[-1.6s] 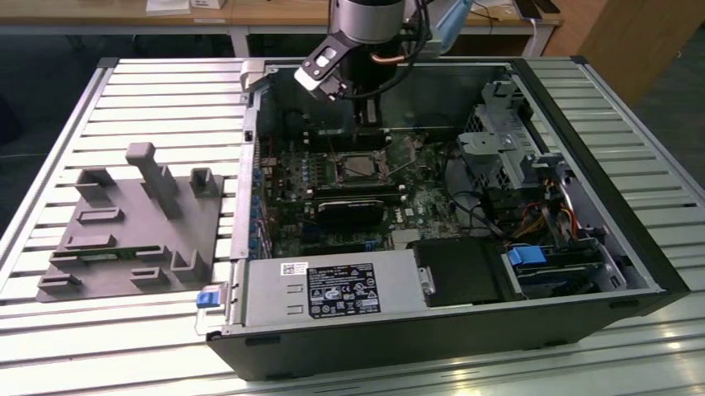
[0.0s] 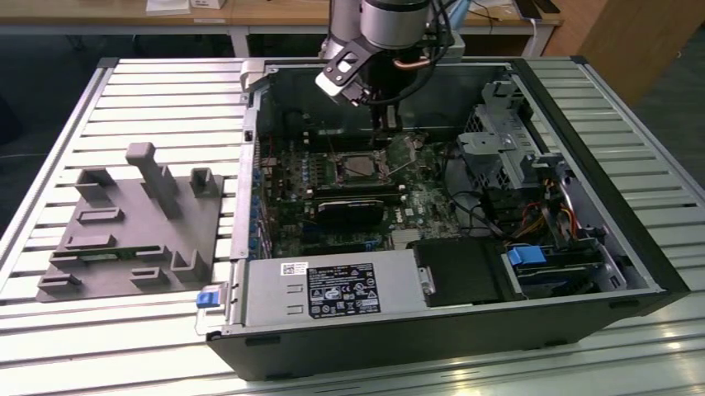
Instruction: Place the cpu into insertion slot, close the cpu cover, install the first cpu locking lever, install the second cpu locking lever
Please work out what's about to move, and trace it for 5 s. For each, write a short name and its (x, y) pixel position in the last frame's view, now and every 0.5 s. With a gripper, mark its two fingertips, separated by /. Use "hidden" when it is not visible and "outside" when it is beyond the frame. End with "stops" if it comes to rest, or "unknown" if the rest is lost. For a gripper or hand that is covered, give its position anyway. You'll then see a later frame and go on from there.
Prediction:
gripper: (379, 154)/(378, 154) (383, 154)/(383, 154) (385, 154)/(385, 154) (389, 153)/(389, 153) (393, 152)/(393, 152) (398, 152)/(398, 152) (402, 152)/(402, 152) (406, 152)/(406, 152) (411, 151)/(411, 151) (415, 150)/(415, 150) (418, 150)/(418, 150)

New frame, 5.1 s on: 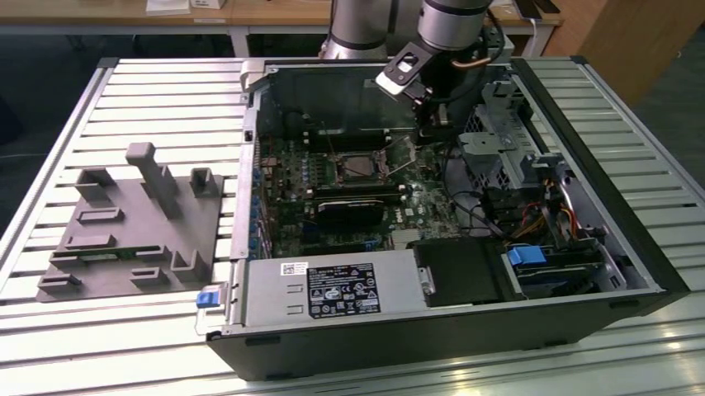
metal CPU socket cover: (399, 156) (399, 156) (399, 156) (398, 156) (398, 155) (397, 155) (397, 154) (394, 153) (389, 152) (386, 150) (384, 150)
gripper: (419, 150)/(419, 149) (422, 150)/(421, 149) (423, 150)/(423, 150) (423, 151)/(423, 151) (423, 152)/(422, 152) (420, 152)/(420, 152) (416, 153)/(416, 153) (410, 153)/(410, 153) (403, 154)/(403, 153) (399, 154)/(399, 154) (395, 155)/(395, 155)

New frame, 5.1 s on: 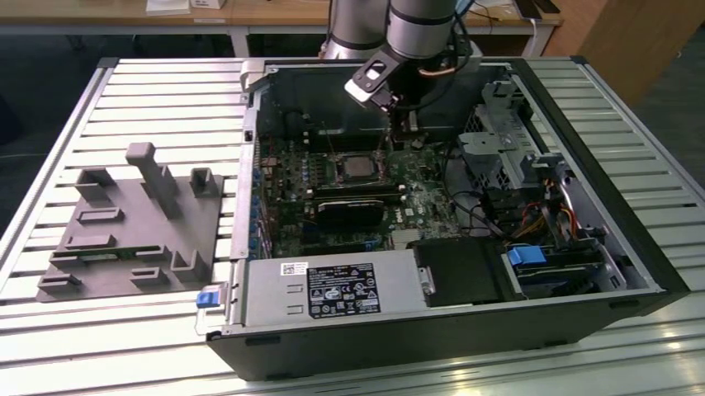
metal CPU socket cover: (383, 150) (382, 150) (380, 150) (378, 150) (376, 150) (373, 151) (370, 152) (365, 155) (362, 157) stops
gripper: (395, 155)/(395, 155) (393, 156)/(392, 156) (390, 157)/(390, 157) (387, 158)/(387, 158) (386, 160)/(386, 159) (382, 161)/(382, 161) (378, 162)/(378, 161) (370, 163)/(370, 163) (365, 165)/(365, 165) (360, 166)/(360, 166) (355, 167)/(355, 167)

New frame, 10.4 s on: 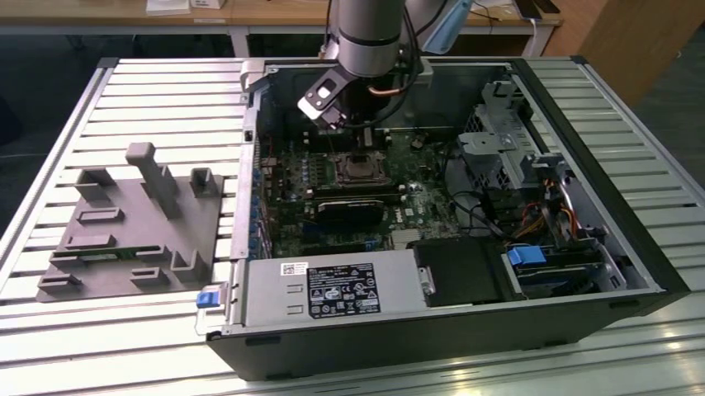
gripper: (359, 167)/(359, 166) (359, 165)/(359, 165) (359, 163)/(359, 162) (359, 160)/(359, 160) (360, 158)/(359, 158) (360, 156)/(360, 156) (360, 155)/(360, 154) (360, 153)/(360, 153) (360, 150)/(360, 150) (361, 147)/(361, 147) (361, 143)/(361, 143)

